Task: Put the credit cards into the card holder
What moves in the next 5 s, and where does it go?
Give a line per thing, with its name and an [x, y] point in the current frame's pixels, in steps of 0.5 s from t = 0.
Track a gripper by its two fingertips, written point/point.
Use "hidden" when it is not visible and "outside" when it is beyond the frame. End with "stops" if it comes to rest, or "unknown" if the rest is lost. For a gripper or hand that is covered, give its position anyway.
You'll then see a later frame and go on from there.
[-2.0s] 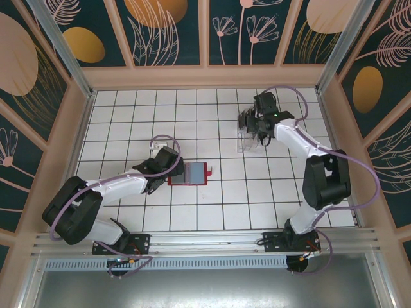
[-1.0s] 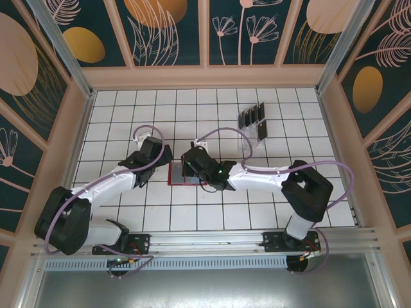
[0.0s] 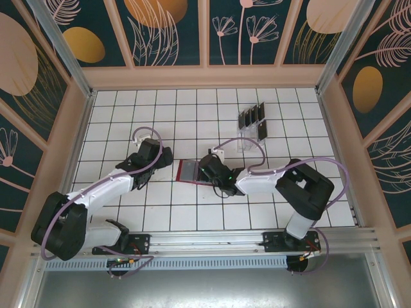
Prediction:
black credit card: [200, 171] [202, 164] [203, 163] [206, 163] [204, 162] [201, 162] [200, 164] [200, 165] stops
robot's left gripper: [144, 158]/[166, 152] [150, 162]/[171, 158] [162, 168]/[183, 167] [165, 171]/[186, 170] [162, 173]/[184, 172] stops
robot's right gripper: [205, 168]/[205, 168] [205, 163]/[205, 163] [207, 158]/[207, 158] [210, 161]/[210, 161] [208, 159]/[208, 159] [205, 160]/[205, 160] [204, 162]/[204, 162] [203, 163]/[203, 163] stops

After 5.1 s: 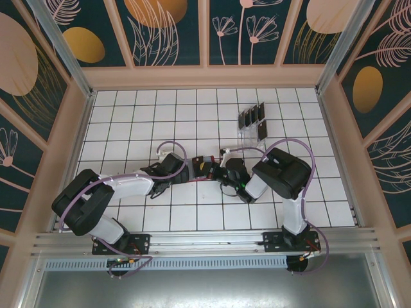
black credit card: [198, 167] [199, 168] [198, 168] [196, 167] [194, 165] [192, 167] [189, 169] [185, 172] stops
robot's left gripper: [161, 173]/[182, 171] [161, 173]/[182, 171] [161, 173]/[182, 171] [161, 173]/[182, 171] [156, 173]/[178, 170] [149, 173]/[171, 169] [149, 175]/[170, 171] [149, 175]/[170, 170] [148, 170]/[169, 167] [145, 166]/[166, 161] [144, 173]/[165, 168]
robot's right gripper: [202, 165]/[202, 165] [203, 166]/[203, 166] [202, 166]/[202, 166] [197, 165]/[198, 166] [193, 160]/[201, 161] [192, 159]/[200, 158] [187, 163]/[196, 162] [183, 168]/[193, 166] [183, 168]/[193, 167] stops

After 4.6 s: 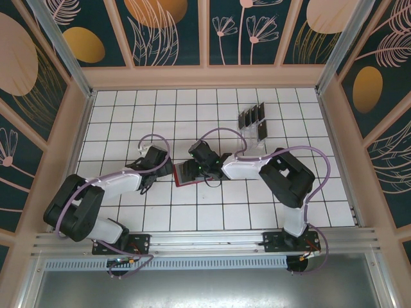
red card holder: [194, 173] [193, 174] [193, 174] [193, 174] [193, 174] [191, 174] [189, 175] [186, 178] stops
black credit card: [187, 172] [184, 173] [182, 173] [184, 173] [185, 173] [184, 173] [180, 175] [177, 177] stops
robot's left gripper: [144, 168]/[166, 163] [144, 173]/[165, 168] [144, 173]/[165, 168] [144, 173]/[165, 168] [144, 173]/[165, 168] [144, 173]/[165, 168] [143, 173]/[165, 168] [143, 173]/[165, 168] [145, 172]/[166, 166] [143, 182]/[164, 176] [143, 182]/[163, 176]
robot's right gripper: [187, 169]/[197, 169] [183, 170]/[193, 170] [179, 170]/[188, 170] [181, 168]/[190, 168] [184, 169]/[193, 169] [182, 170]/[191, 170] [178, 173]/[187, 172] [175, 175]/[184, 175] [178, 177]/[187, 176] [177, 178]/[186, 178] [175, 181]/[184, 181]

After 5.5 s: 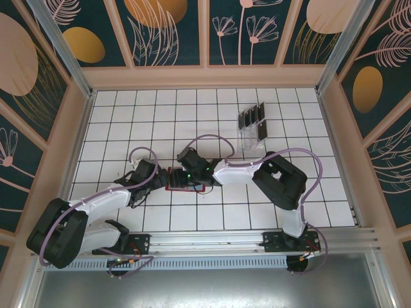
red card holder: [186, 180] [186, 180] [188, 176] [191, 173] [191, 173] [190, 173] [187, 174] [186, 174] [188, 174] [195, 172] [196, 172]
black credit card: [176, 178] [177, 179] [180, 175] [183, 172] [183, 172] [181, 172] [179, 171] [178, 171] [179, 173] [186, 173] [188, 173]
robot's left gripper: [142, 182]/[163, 176] [143, 182]/[163, 175] [142, 182]/[163, 175] [142, 182]/[163, 175] [142, 182]/[163, 175] [142, 182]/[163, 175] [142, 182]/[163, 176] [142, 182]/[163, 176] [145, 180]/[166, 173] [151, 172]/[172, 165] [153, 174]/[173, 168]
robot's right gripper: [172, 181]/[181, 180] [177, 182]/[186, 182] [186, 177]/[195, 177] [187, 177]/[195, 177] [185, 175]/[193, 175] [181, 177]/[189, 177] [177, 177]/[184, 177] [172, 176]/[179, 176] [182, 180]/[189, 181] [197, 173]/[204, 173] [194, 174]/[201, 174]

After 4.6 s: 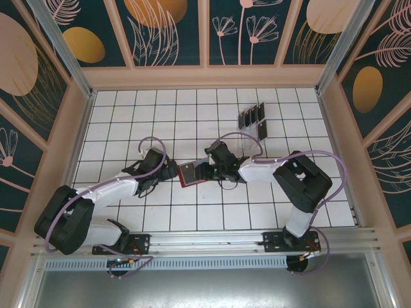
robot's left gripper: [152, 173]/[172, 167] [153, 174]/[173, 168] [153, 174]/[174, 170] [152, 174]/[173, 170] [152, 175]/[173, 170] [152, 174]/[173, 170] [152, 175]/[173, 170] [150, 181]/[172, 177] stops
robot's right gripper: [197, 174]/[204, 174] [192, 173]/[200, 173] [192, 175]/[199, 175] [190, 176]/[197, 176] [184, 177]/[191, 177] [183, 177]/[191, 177] [185, 175]/[192, 174] stops

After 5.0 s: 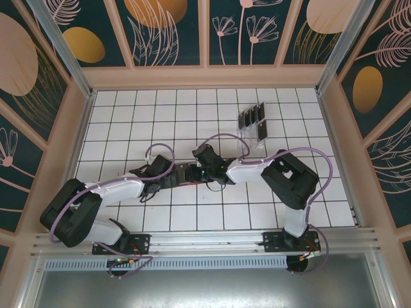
robot's left gripper: [150, 180]/[172, 178] [150, 180]/[171, 178] [150, 180]/[171, 177] [150, 180]/[172, 177] [146, 164]/[168, 159] [160, 160]/[180, 154] [167, 164]/[186, 159] [169, 167]/[187, 161] [168, 167]/[187, 162] [167, 168]/[186, 163] [173, 164]/[190, 159]
robot's right gripper: [187, 176]/[191, 176] [185, 177]/[189, 177] [184, 176]/[189, 177] [183, 164]/[191, 165] [202, 154]/[210, 155] [209, 161]/[218, 162] [214, 163]/[216, 163] [212, 165]/[212, 165] [210, 167]/[210, 167] stops

